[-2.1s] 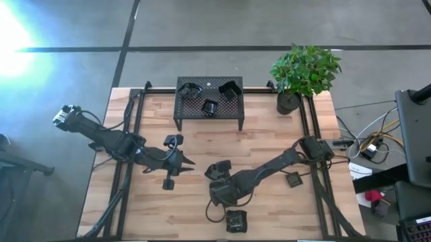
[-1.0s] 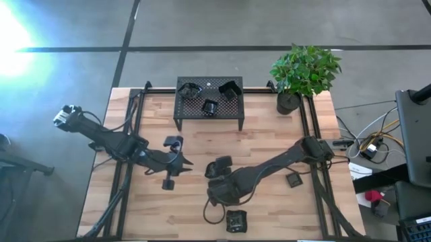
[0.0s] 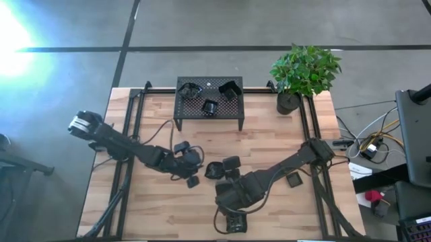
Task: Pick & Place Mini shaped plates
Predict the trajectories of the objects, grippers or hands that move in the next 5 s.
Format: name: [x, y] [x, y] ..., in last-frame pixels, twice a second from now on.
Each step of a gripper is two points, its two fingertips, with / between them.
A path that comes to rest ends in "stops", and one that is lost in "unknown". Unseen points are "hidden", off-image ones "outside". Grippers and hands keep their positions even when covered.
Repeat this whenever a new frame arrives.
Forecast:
black leaf-shaped mini plate: [215, 170] [215, 170] [215, 170] [215, 170] [215, 170] [214, 171] [211, 169] [201, 145] [198, 111] [194, 92] [189, 86]
robot's left gripper: [202, 162]/[203, 166] [205, 162]/[207, 165] [209, 159]/[211, 161] [211, 162]/[213, 165] [211, 162]/[213, 164] [212, 164]/[212, 164] [210, 161]/[210, 161] [198, 137]/[198, 137] [197, 104]/[197, 104] [192, 84]/[192, 84] [185, 80]/[185, 80]
robot's right gripper: [228, 179]/[228, 176] [229, 179]/[228, 176] [229, 179]/[228, 176] [229, 178]/[228, 175] [229, 178]/[228, 175] [229, 178]/[228, 175] [230, 175]/[229, 172] [233, 167]/[233, 164] [237, 159]/[237, 156] [236, 156]/[237, 153] [236, 155]/[236, 152]

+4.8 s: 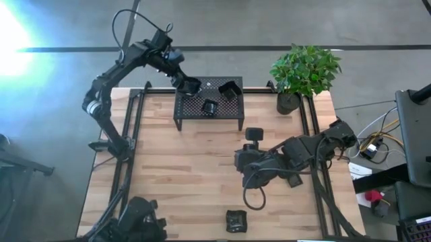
robot's left gripper: [187, 79]/[187, 79] [186, 80]/[186, 80] [188, 83]/[188, 83] [186, 81]/[186, 82] [183, 73]/[185, 75] [183, 80]/[184, 83] [189, 124]/[189, 128] [196, 163]/[195, 167] [199, 176]/[198, 180] stops
robot's right gripper: [236, 155]/[236, 152] [236, 155]/[236, 151] [236, 155]/[236, 152] [236, 155]/[236, 152] [236, 155]/[236, 152] [241, 170]/[241, 167] [247, 183]/[247, 180] [245, 203]/[245, 200] [242, 206]/[242, 203] [239, 211]/[239, 209] [239, 214]/[239, 211]

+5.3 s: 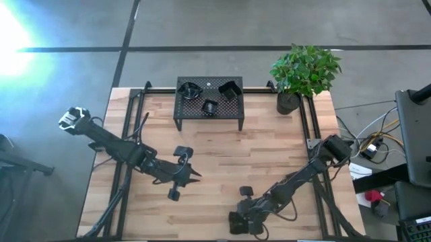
black wavy square plate: [239, 223] [236, 216] [230, 182] [227, 128] [228, 97] [229, 88] stops
robot's left gripper: [201, 177]/[200, 180] [201, 177]/[200, 181] [197, 173]/[196, 177] [193, 170]/[192, 174] [194, 166]/[193, 170] [194, 165]/[193, 170] [194, 165]/[193, 170] [194, 164]/[193, 168] [193, 143]/[193, 147] stops
robot's right gripper: [237, 216]/[237, 213] [236, 206]/[236, 206] [232, 179]/[232, 179] [230, 121]/[230, 121] [236, 89]/[236, 89] [235, 89]/[235, 89] stops

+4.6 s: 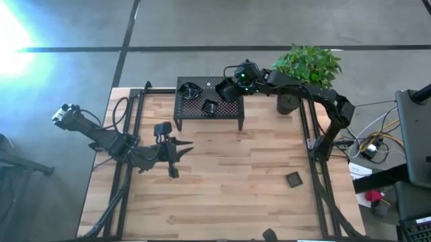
robot's right gripper: [233, 89]/[234, 89] [233, 88]/[236, 86] [238, 92]/[240, 90] [249, 135]/[250, 133] [261, 170]/[262, 168] [275, 184]/[277, 182] [289, 185]/[291, 184] stops

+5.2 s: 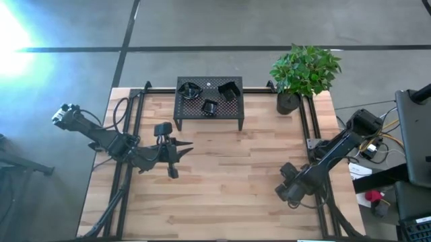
small black square dish: [294, 179] [283, 172] [272, 164] [258, 153] [237, 130] [221, 130] [218, 121] [213, 114] [209, 107] stops
robot's left gripper: [193, 143]/[193, 147] [193, 143]/[193, 147] [193, 143]/[193, 147] [193, 143]/[193, 147] [193, 143]/[193, 147] [193, 144]/[193, 148] [194, 141]/[194, 144] [192, 138]/[193, 142] [192, 137]/[192, 141] stops
robot's right gripper: [288, 184]/[290, 183] [287, 184]/[287, 184] [278, 181]/[278, 181] [255, 157]/[255, 157] [236, 136]/[236, 136] [225, 136]/[225, 136] [223, 128]/[223, 128] [220, 114]/[220, 114] [215, 110]/[215, 110] stops

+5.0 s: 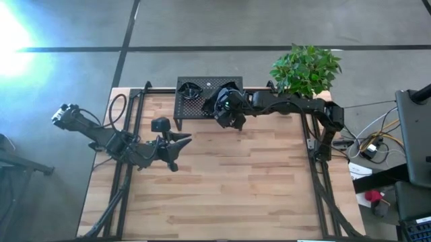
robot's left gripper: [191, 135]/[192, 139] [191, 135]/[192, 139] [191, 135]/[192, 139] [191, 135]/[192, 139] [191, 135]/[192, 139] [191, 134]/[192, 138] [188, 138]/[188, 139] [168, 138]/[168, 138] [152, 129]/[152, 129] [138, 123]/[138, 123] [130, 120]/[130, 120]
robot's right gripper: [217, 109]/[217, 109] [215, 110]/[215, 110] [215, 108]/[215, 108] [217, 109]/[217, 109] [216, 108]/[214, 106] [217, 108]/[216, 106] [227, 115]/[226, 115] [254, 141]/[254, 141] [270, 147]/[270, 146] [288, 146]/[288, 146] [308, 137]/[308, 137]

